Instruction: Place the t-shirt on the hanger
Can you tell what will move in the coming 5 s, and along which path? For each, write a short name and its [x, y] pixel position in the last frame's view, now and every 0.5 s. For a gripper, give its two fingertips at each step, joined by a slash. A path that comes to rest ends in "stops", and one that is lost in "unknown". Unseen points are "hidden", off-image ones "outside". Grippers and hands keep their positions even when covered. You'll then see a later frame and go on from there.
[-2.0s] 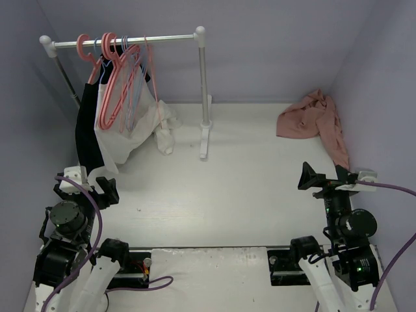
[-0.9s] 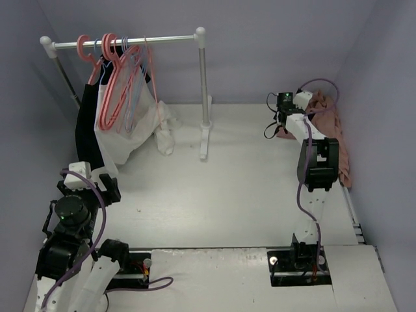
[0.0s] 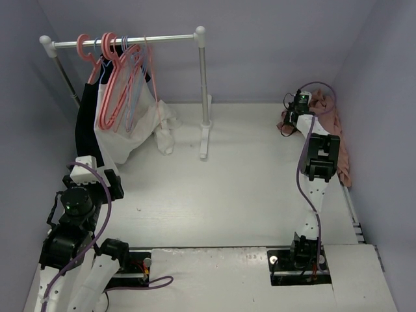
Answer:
pink t-shirt: [319, 127] [310, 109] [235, 154] [226, 168] [224, 170] [224, 170] [220, 176] [206, 203] stops
robot's left gripper: [96, 178]/[117, 175] [95, 179]/[117, 177] [100, 181]/[120, 178] [123, 190]/[139, 183] [163, 177]/[180, 174] [179, 177]/[194, 175] [184, 182]/[184, 182] [154, 203]/[167, 200] [190, 155]/[203, 160] [193, 160]/[203, 167] [193, 162]/[193, 162]
robot's right gripper: [287, 123]/[287, 123] [279, 74]/[279, 74] [198, 168]/[198, 168] [195, 200]/[209, 188] [238, 140]/[246, 138] [242, 157]/[254, 156] [249, 169]/[249, 169] [236, 188]/[250, 188] [247, 161]/[259, 160] [239, 165]/[252, 162] [234, 163]/[245, 161]

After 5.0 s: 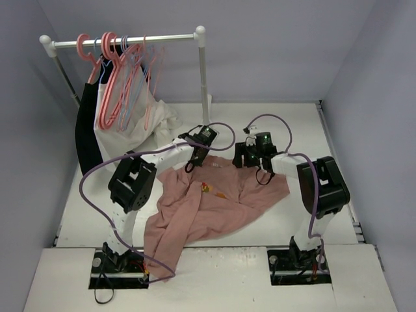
pink t-shirt: [205, 205] [206, 198] [203, 88] [212, 160] [203, 172] stops
robot's left gripper: [193, 162]/[193, 162] [183, 150]/[183, 150] [141, 67]/[141, 67] [176, 150]/[176, 150] [170, 179]/[170, 179] [154, 119]/[168, 119] [142, 89]/[155, 91] [143, 91]/[156, 93] [145, 96]/[157, 98] [149, 107]/[158, 109] [149, 106]/[160, 108]
robot's right gripper: [234, 163]/[245, 161] [240, 156]/[240, 156] [261, 62]/[261, 62] [231, 144]/[231, 144] [235, 175]/[236, 175] [226, 168]/[241, 161] [227, 168]/[243, 160] [227, 176]/[243, 168] [226, 179]/[242, 170] [226, 181]/[242, 173] [226, 182]/[242, 173]

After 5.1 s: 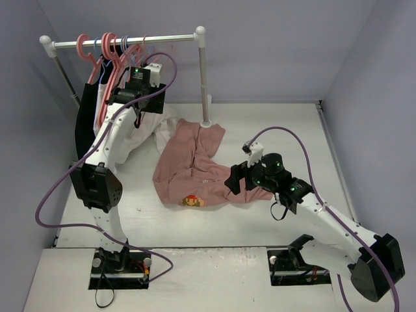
thin pink wire hanger: [150, 81] [151, 78] [148, 83] [147, 110] [159, 143] [155, 153] [149, 151] [157, 153] [148, 152] [147, 151] [151, 153]
robot's left gripper: [149, 106]/[160, 108] [154, 106]/[154, 106] [145, 92]/[145, 92] [141, 137]/[141, 137] [155, 173]/[155, 173] [149, 178]/[149, 178] [145, 178]/[145, 178] [151, 180]/[151, 180] [144, 177]/[144, 177] stops
robot's right gripper: [226, 182]/[242, 173] [225, 183]/[241, 174] [225, 183]/[241, 174] [226, 182]/[243, 175] [227, 174]/[239, 173] [231, 177]/[231, 177] [225, 150]/[225, 150] [236, 171]/[245, 169] [222, 162]/[229, 161] [222, 168]/[230, 167] [228, 168]/[228, 168]

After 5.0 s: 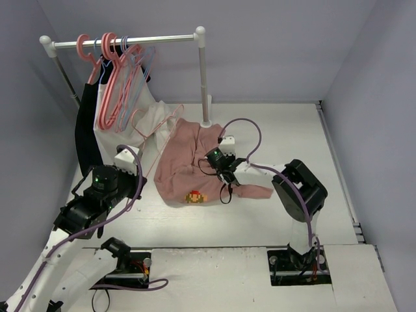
pink t-shirt: [201, 168] [205, 166] [208, 166] [208, 168] [208, 168] [208, 168] [208, 168] [208, 168] [209, 166] [211, 165] [215, 162]
thin pink wire hanger: [149, 151] [183, 169] [189, 173] [193, 177] [194, 179] [194, 179] [194, 179] [196, 179] [201, 180] [203, 177] [206, 165]
robot's left gripper: [146, 178]/[146, 178] [170, 191]/[170, 191] [174, 195]/[174, 195] [178, 199]/[178, 199] [178, 199]/[178, 199] [178, 199]/[178, 199] [178, 199]/[178, 199] [179, 201]/[179, 201] [185, 202]/[185, 202] [191, 203]/[191, 203] [202, 192]/[202, 192]
robot's right gripper: [228, 168]/[228, 168] [240, 159]/[240, 159] [247, 161]/[247, 161] [249, 169]/[251, 168] [246, 170]/[251, 170] [250, 171]/[251, 171] [248, 171]/[252, 171] [251, 168]/[251, 168] [251, 165]/[251, 165] [250, 161]/[250, 161] [243, 145]/[243, 145]

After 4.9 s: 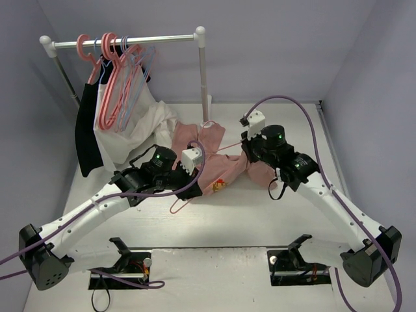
pink t-shirt: [214, 162] [216, 162] [210, 154] [198, 144] [203, 157] [209, 165] stops
thin pink wire hanger: [207, 166] [204, 155] [161, 137] [134, 132] [149, 150] [163, 164] [173, 169] [176, 171] [179, 172] [181, 173] [184, 175]
robot's left gripper: [201, 193]/[201, 193] [204, 184]/[204, 184] [154, 169]/[154, 169] [134, 164]/[134, 164] [155, 190]/[155, 190] [163, 191]/[163, 191] [168, 194]/[168, 194] [170, 196]/[170, 196] [173, 197]/[173, 197] [174, 198]/[174, 198] [176, 198]/[176, 198]
robot's right gripper: [243, 146]/[243, 146] [237, 138]/[237, 138] [237, 132]/[237, 132] [215, 130]/[215, 130] [228, 167]/[228, 167] [246, 154]/[246, 154] [248, 177]/[257, 177] [252, 170]/[260, 169] [257, 170]/[261, 170] [259, 166]/[264, 166] [253, 172]/[265, 170]

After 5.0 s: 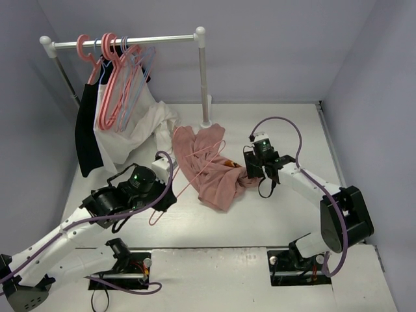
pink t-shirt: [211, 166] [211, 166] [211, 166] [211, 166] [213, 166] [213, 166] [213, 165] [213, 165] [216, 155] [228, 127] [217, 161]
thin pink wire hanger: [184, 175] [184, 175] [184, 175] [184, 176] [202, 187] [211, 188] [215, 184] [218, 179] [221, 166] [207, 130] [207, 168]
robot's left gripper: [176, 198]/[176, 198] [175, 200]/[175, 200] [175, 200]/[175, 200] [175, 200]/[175, 200] [184, 208]/[184, 208] [192, 205]/[192, 205] [201, 207]/[201, 207] [210, 205]/[210, 205] [221, 194]/[221, 194] [203, 164]/[203, 164] [200, 195]/[200, 195]
robot's right gripper: [253, 172]/[265, 170] [255, 169]/[264, 167] [259, 170]/[264, 170] [257, 175]/[262, 175] [259, 168]/[259, 168] [256, 156]/[256, 156] [256, 156]/[256, 156] [255, 153]/[255, 153] [251, 134]/[251, 134] [250, 93]/[250, 93] [226, 135]/[226, 135]

